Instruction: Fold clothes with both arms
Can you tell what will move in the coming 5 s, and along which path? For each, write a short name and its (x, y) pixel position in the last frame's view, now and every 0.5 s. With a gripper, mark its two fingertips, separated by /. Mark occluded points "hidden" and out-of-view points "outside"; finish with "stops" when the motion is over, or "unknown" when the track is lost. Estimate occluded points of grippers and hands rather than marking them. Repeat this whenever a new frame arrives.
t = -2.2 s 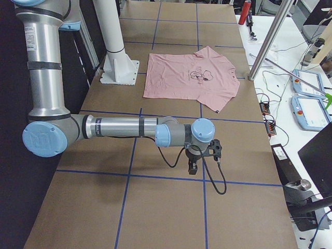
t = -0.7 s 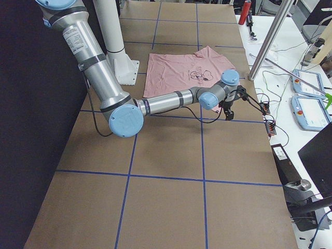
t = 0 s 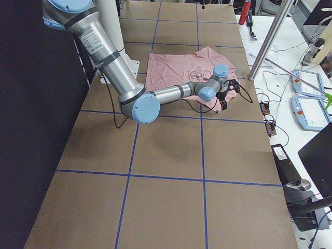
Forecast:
robot's left gripper: (206, 7)/(203, 11) (206, 7)/(203, 11) (206, 6)/(203, 11) (206, 6)/(203, 10) (206, 6)/(203, 10) (206, 6)/(203, 10) (205, 6)/(203, 10) (206, 6)/(203, 10) (206, 6)/(204, 10) (207, 11)/(206, 15) (206, 28)/(207, 33)
robot's right gripper: (218, 99)/(223, 110) (216, 104)/(220, 114) (216, 105)/(220, 115) (217, 109)/(219, 113) (218, 107)/(218, 108) (217, 93)/(217, 93) (213, 84)/(213, 84) (213, 82)/(213, 82) (212, 79)/(214, 84) (209, 69)/(210, 79) (201, 69)/(200, 79)

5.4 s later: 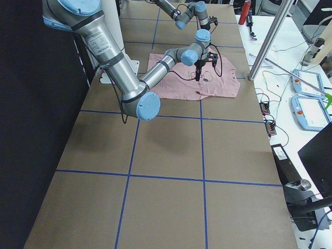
robot's left gripper: (208, 40)/(209, 46) (207, 46)/(208, 51) (207, 47)/(208, 52) (207, 50)/(207, 50) (208, 49)/(208, 49) (211, 59)/(211, 59) (210, 67)/(210, 67) (208, 64)/(210, 67) (196, 53)/(199, 57) (188, 42)/(189, 47) (187, 42)/(188, 46)
robot's right gripper: (199, 71)/(197, 81) (199, 70)/(197, 80) (199, 70)/(197, 80) (199, 70)/(197, 80) (198, 71)/(197, 81) (198, 73)/(196, 83) (198, 73)/(197, 83) (196, 72)/(195, 82) (180, 74)/(177, 84) (159, 82)/(156, 92) (150, 89)/(148, 99)

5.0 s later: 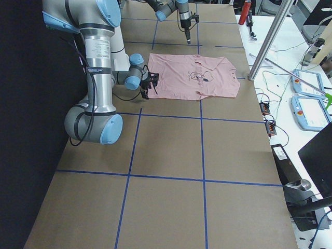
robot's left gripper: (187, 42)/(188, 46) (187, 42)/(188, 46) (187, 42)/(188, 46) (187, 42)/(188, 46) (184, 42)/(185, 46) (162, 45)/(164, 50) (147, 52)/(150, 57) (149, 52)/(153, 57) stops
robot's right gripper: (150, 89)/(148, 99) (148, 91)/(145, 100) (146, 92)/(144, 99) (145, 96)/(145, 96) (146, 92)/(146, 92) (147, 89)/(147, 90) stops

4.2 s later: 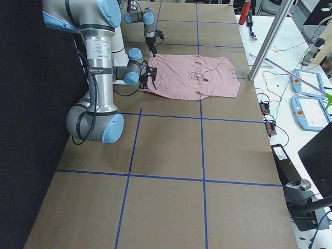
pink T-shirt: (191, 77) (191, 77) (191, 77) (191, 76) (190, 76) (188, 75) (182, 75) (177, 74) (180, 75) (185, 76) (189, 76)
robot's left gripper: (150, 52)/(154, 58) (150, 53)/(153, 58) (150, 54)/(153, 58) (151, 56)/(152, 57) (151, 56)/(151, 56) (150, 53)/(150, 53) (144, 44)/(144, 44) (137, 40)/(137, 40) (153, 39)/(153, 39) (173, 43)/(173, 43) (190, 48)/(190, 48)
robot's right gripper: (147, 88)/(147, 89) (147, 88)/(147, 89) (147, 88)/(147, 89) (147, 88)/(147, 88) (147, 87)/(147, 88) (145, 85)/(145, 85) (133, 78)/(133, 78) (132, 76)/(132, 76) (154, 74)/(154, 74) (179, 75)/(179, 76) (197, 82)/(197, 82)

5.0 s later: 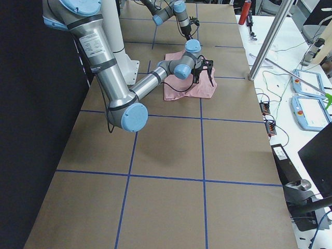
robot's left gripper: (190, 48)/(190, 48) (197, 49)/(197, 49) (202, 52)/(202, 52) (202, 53)/(203, 53) (203, 53)/(203, 53) (202, 53)/(203, 53) (201, 51)/(204, 54) (200, 48)/(204, 53) (198, 46)/(203, 51) stops
robot's right gripper: (197, 82)/(197, 82) (204, 86)/(204, 86) (207, 86)/(207, 86) (209, 86)/(209, 86) (212, 87)/(212, 87) (211, 87)/(211, 87) (210, 85)/(209, 91) (201, 81)/(199, 92) (181, 87)/(179, 98) (175, 91)/(173, 101) (174, 96)/(174, 100)

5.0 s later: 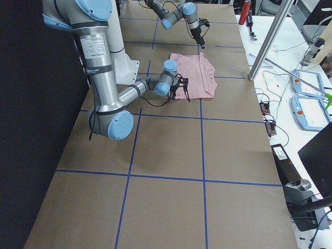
pink T-shirt: (192, 77) (186, 79) (180, 82) (175, 85) (169, 87) (163, 89) (163, 89) (163, 89) (164, 89) (165, 88) (170, 84)
robot's left gripper: (198, 46)/(202, 50) (198, 46)/(202, 50) (197, 46)/(201, 51) (192, 46)/(196, 51) (184, 50)/(187, 54) (167, 56)/(172, 61) (158, 60)/(163, 65) (158, 61)/(163, 66) (160, 63)/(162, 66) (164, 63)/(164, 63) (176, 59)/(176, 60)
robot's right gripper: (174, 96)/(174, 100) (175, 96)/(174, 96) (161, 93)/(161, 93) (136, 96)/(136, 97) (133, 92)/(132, 95) (148, 79)/(143, 88) (153, 76)/(149, 86) stops

